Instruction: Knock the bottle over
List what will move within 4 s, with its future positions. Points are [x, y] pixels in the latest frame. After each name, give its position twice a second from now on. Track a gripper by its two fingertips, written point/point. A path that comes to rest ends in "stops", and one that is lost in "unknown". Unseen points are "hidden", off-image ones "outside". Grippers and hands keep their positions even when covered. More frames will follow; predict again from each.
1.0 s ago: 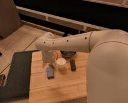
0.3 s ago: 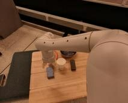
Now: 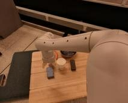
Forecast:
clear plastic bottle: [50, 60] [50, 60] [50, 60] [50, 60] [50, 60] [50, 60] [50, 58] [48, 56] [44, 55]
robot's right gripper: [44, 68]/[57, 66] [45, 67]/[58, 66] [49, 67]/[61, 66] [47, 63]/[58, 61] [49, 62]/[59, 60] [51, 58]/[61, 56] [51, 56]/[62, 54] [51, 55]/[61, 53] [49, 57]/[60, 54]

